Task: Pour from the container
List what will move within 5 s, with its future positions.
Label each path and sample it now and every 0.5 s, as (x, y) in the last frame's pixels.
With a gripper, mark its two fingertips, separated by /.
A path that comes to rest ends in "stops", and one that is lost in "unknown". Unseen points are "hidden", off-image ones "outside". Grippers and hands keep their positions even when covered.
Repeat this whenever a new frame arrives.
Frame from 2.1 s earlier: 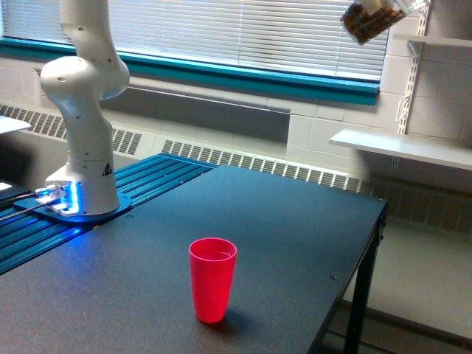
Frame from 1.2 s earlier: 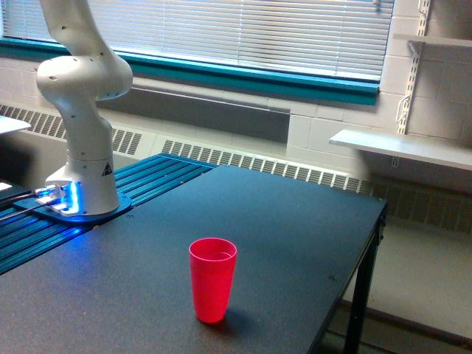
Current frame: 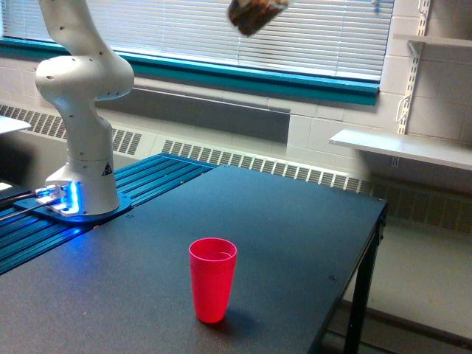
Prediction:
clear plastic cup: (264, 4) (252, 40) (239, 71) (228, 100) (218, 125) (205, 149) (197, 175) (195, 194) (201, 201) (207, 207) (214, 212)
brown almonds: (253, 15) (237, 55) (228, 84) (223, 109) (213, 132) (201, 155) (191, 178) (190, 196) (197, 207) (205, 215) (214, 224)
gripper: (263, 1)/(266, 1) (244, 48)/(247, 48) (231, 78)/(235, 77) (220, 106)/(224, 105) (210, 132)/(213, 131) (199, 155)/(203, 153) (189, 175)/(193, 173) (184, 192)/(188, 190) (193, 200)/(197, 198) (200, 208)/(204, 206) (204, 209)/(208, 208)

